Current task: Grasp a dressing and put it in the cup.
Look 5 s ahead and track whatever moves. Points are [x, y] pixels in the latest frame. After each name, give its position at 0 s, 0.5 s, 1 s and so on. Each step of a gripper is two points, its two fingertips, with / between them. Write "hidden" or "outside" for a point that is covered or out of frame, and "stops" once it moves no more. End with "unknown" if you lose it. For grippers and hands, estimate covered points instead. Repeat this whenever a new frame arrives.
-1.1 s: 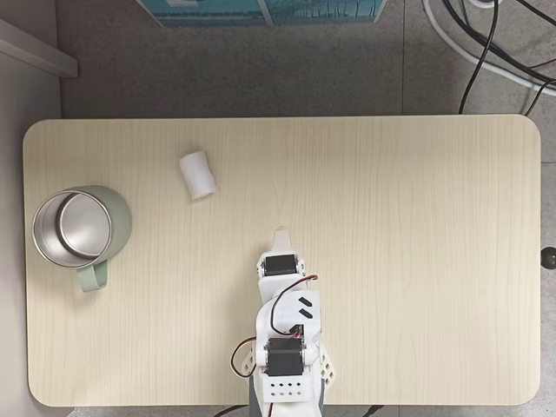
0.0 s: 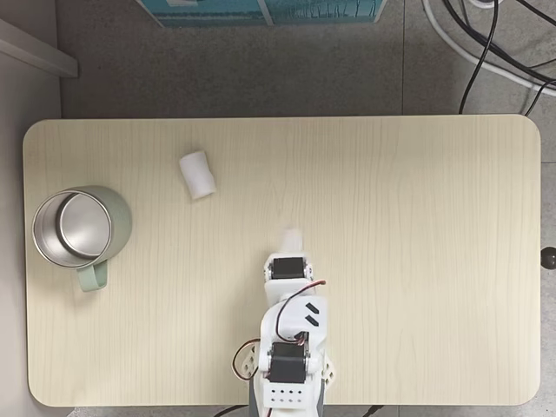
white gauze roll: [198, 175] [198, 175] hidden hidden hidden hidden hidden [183, 191] [149, 202] [116, 213] [82, 223]
white robot gripper: [295, 230]/[289, 226] [302, 197]/[289, 180] [263, 186]/[236, 175] [221, 181]/[182, 180] [216, 176]/[177, 181] [210, 173]/[185, 180] [200, 178]/[180, 184] [189, 183]/[170, 190] [150, 201]/[118, 199] [111, 219]/[67, 208] [72, 237]/[15, 216]

